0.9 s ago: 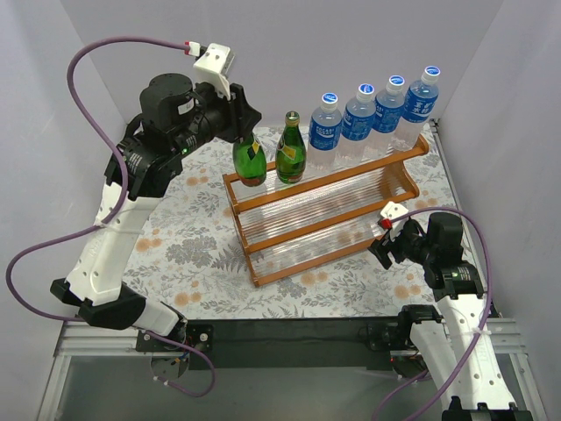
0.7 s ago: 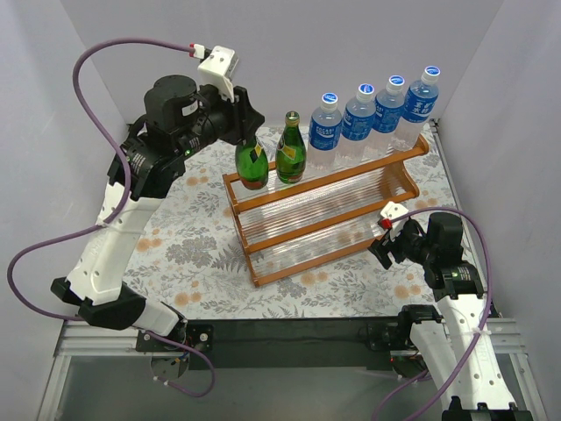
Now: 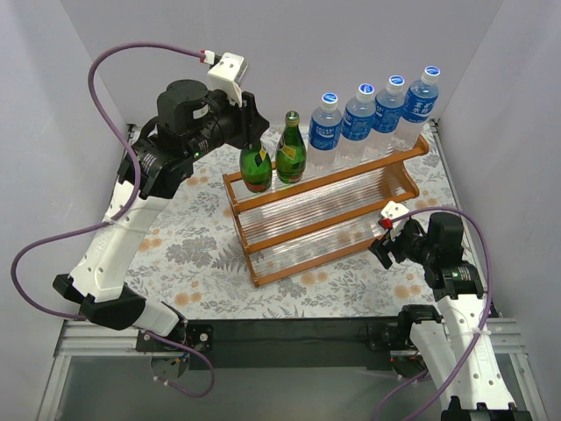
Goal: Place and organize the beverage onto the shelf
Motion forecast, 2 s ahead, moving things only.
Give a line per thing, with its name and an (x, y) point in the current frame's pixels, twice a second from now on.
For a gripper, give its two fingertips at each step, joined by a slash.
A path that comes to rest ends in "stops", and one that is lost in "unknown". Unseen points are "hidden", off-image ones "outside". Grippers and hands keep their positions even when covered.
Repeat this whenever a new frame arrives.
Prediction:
robot's left gripper: (259, 119)/(268, 123) (259, 119)/(270, 123) (256, 114)/(277, 121) (244, 104)/(272, 114) (187, 98)/(229, 103)
robot's right gripper: (368, 247)/(385, 226) (369, 247)/(386, 226) (369, 246)/(386, 226) (369, 246)/(387, 226) (394, 217)/(427, 201)

